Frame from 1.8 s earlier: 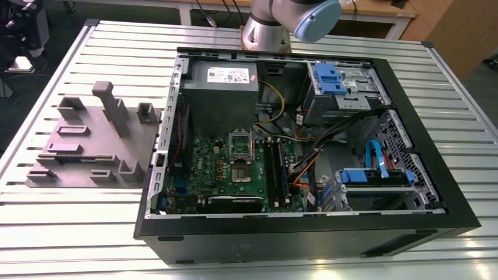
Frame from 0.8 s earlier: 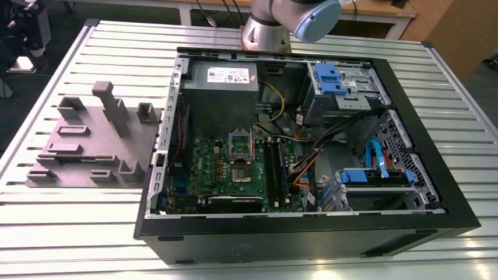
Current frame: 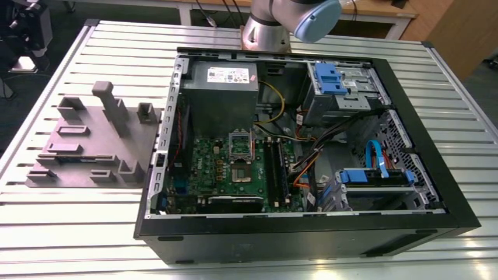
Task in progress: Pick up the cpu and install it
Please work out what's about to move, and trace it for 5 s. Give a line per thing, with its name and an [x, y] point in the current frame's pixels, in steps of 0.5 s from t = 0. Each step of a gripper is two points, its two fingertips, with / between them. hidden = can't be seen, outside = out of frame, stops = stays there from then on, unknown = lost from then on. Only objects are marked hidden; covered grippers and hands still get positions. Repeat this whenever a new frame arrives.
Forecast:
square silver CPU chip: [25, 65] [26, 65] [26, 65] [28, 65] [29, 65] [31, 66] [33, 66] stops
gripper: [44, 74]/[18, 73] [45, 74]/[18, 73] [45, 74]/[19, 73] [46, 74]/[20, 73] [47, 74]/[21, 73] [51, 74]/[25, 73] stops

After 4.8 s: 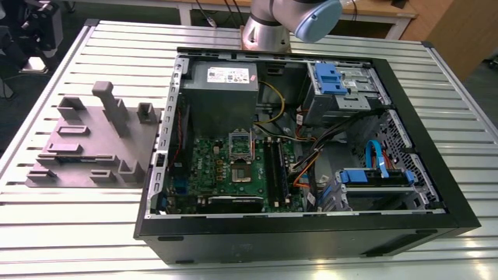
square silver CPU chip: [35, 66] [36, 66] [37, 66] [37, 66] [38, 66] [40, 66] [43, 66] [46, 66] [52, 66] [63, 67] [69, 67]
gripper: [54, 74]/[28, 73] [54, 74]/[28, 73] [55, 74]/[29, 73] [56, 74]/[30, 73] [57, 74]/[31, 73] [58, 74]/[32, 73] [61, 74]/[35, 73] [65, 74]/[39, 73] [70, 74]/[45, 73] [81, 74]/[55, 74] [87, 75]/[61, 74]

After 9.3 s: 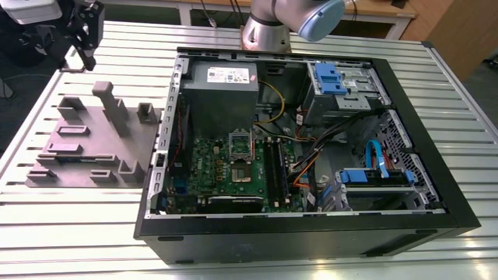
square silver CPU chip: [74, 65] [75, 66] [76, 66] [77, 66] [81, 66] [85, 66] [89, 67] [93, 67] [96, 67] stops
gripper: [91, 73]/[65, 72] [91, 73]/[65, 73] [92, 74]/[66, 73] [94, 74]/[69, 73] [99, 74]/[73, 73] [104, 74]/[78, 73] [107, 74]/[82, 73] [111, 74]/[85, 73] [113, 74]/[87, 73] stops

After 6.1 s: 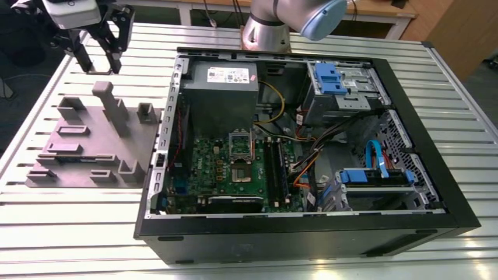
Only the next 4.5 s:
square silver CPU chip: [100, 68] [101, 68] [102, 68] [104, 68] [107, 68] [109, 68] [114, 68] [119, 69] [123, 69] [126, 69]
gripper: [117, 75]/[91, 74] [118, 75]/[93, 74] [119, 75]/[94, 74] [120, 75]/[94, 74] [122, 75]/[97, 74] [126, 75]/[100, 74] [130, 75]/[105, 75] [135, 76]/[110, 75] [139, 76]/[114, 75] [142, 76]/[117, 75]

